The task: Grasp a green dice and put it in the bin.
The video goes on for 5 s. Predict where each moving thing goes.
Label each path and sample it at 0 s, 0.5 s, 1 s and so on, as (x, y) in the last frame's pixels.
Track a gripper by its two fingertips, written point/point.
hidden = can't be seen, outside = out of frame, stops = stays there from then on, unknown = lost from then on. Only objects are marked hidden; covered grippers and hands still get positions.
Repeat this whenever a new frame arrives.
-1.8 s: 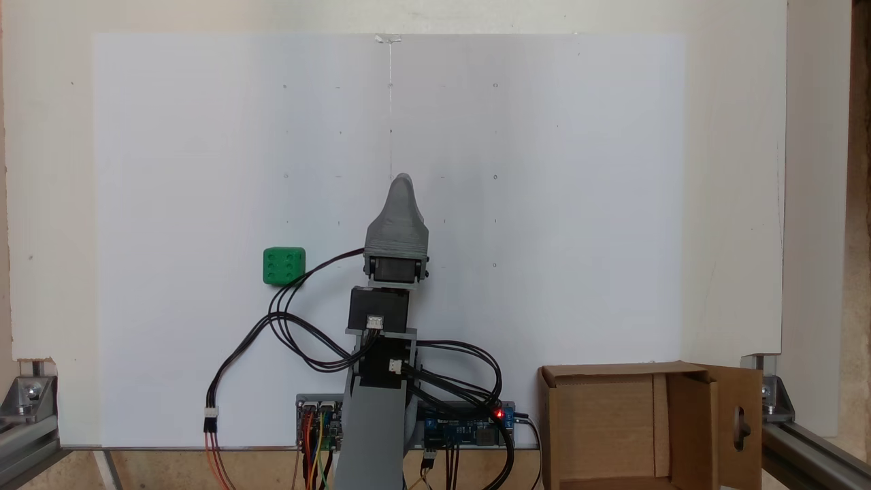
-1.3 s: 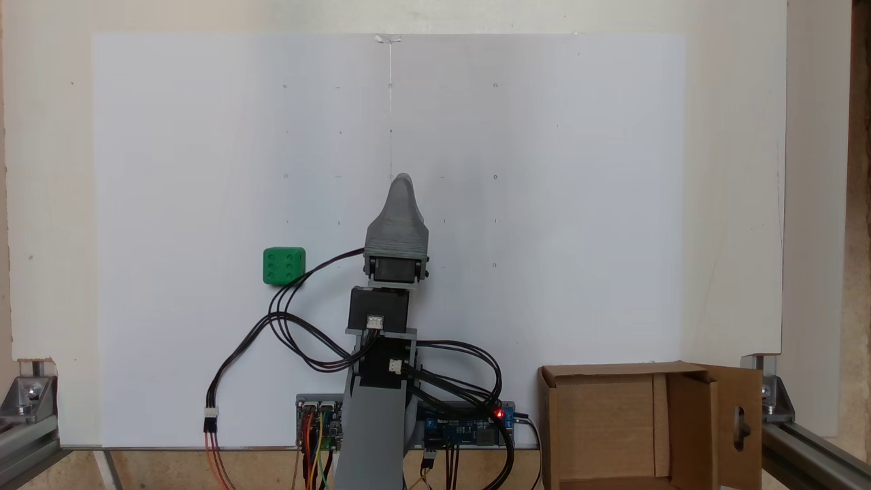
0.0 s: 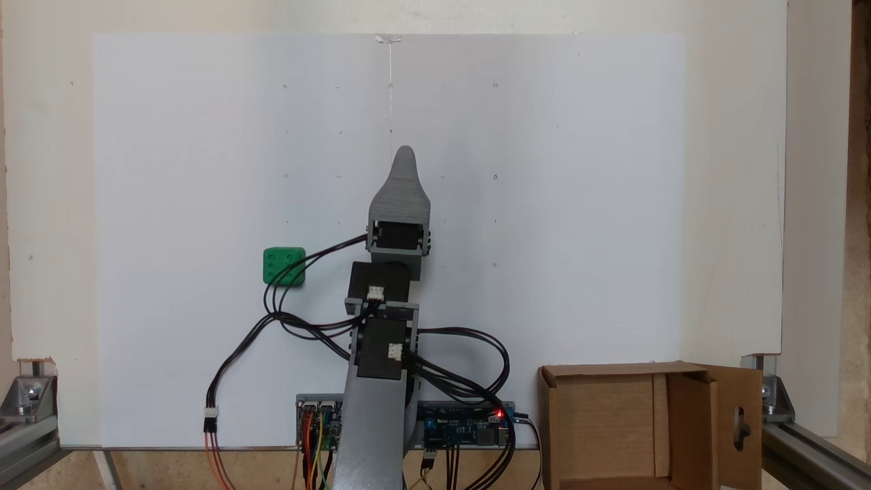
grey robot gripper: (404, 147)/(404, 155) (383, 175)/(383, 198) (362, 203)/(362, 241) (338, 226)/(338, 277) (301, 224)/(302, 286) (286, 226)/(286, 291) (286, 230)/(283, 293) (282, 229)/(277, 291) (278, 229)/(271, 290) (269, 223)/(266, 288) (274, 220)/(271, 287)

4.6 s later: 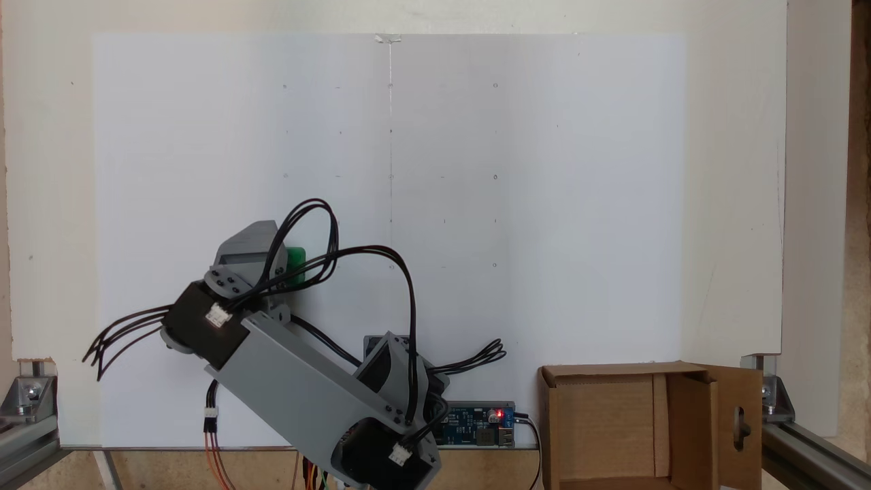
grey robot gripper: (268, 222)/(265, 287) (275, 219)/(272, 287) (278, 222)/(274, 289) (280, 226)/(276, 291) (279, 226)/(276, 291) (279, 224)/(276, 290) (281, 222)/(277, 290) (287, 226)/(280, 289) (285, 244)/(280, 289) (286, 255)/(280, 293) (269, 249)/(261, 289)

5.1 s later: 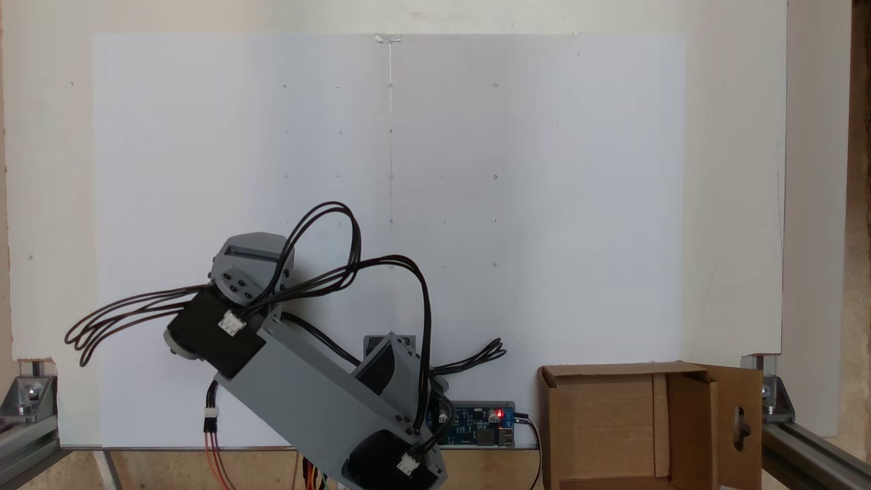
green dice: hidden hidden (479, 231) (621, 354) (639, 414) (622, 415) stops
grey robot gripper: (265, 248)/(256, 287) (375, 215)/(360, 252) (491, 214)/(467, 248) (640, 352)/(602, 357) (675, 417)/(623, 414) (732, 415)/(636, 410) (630, 238)/(574, 258) (481, 108)/(471, 138) (384, 119)/(386, 132) (376, 143)/(378, 151) (373, 171)/(382, 163)

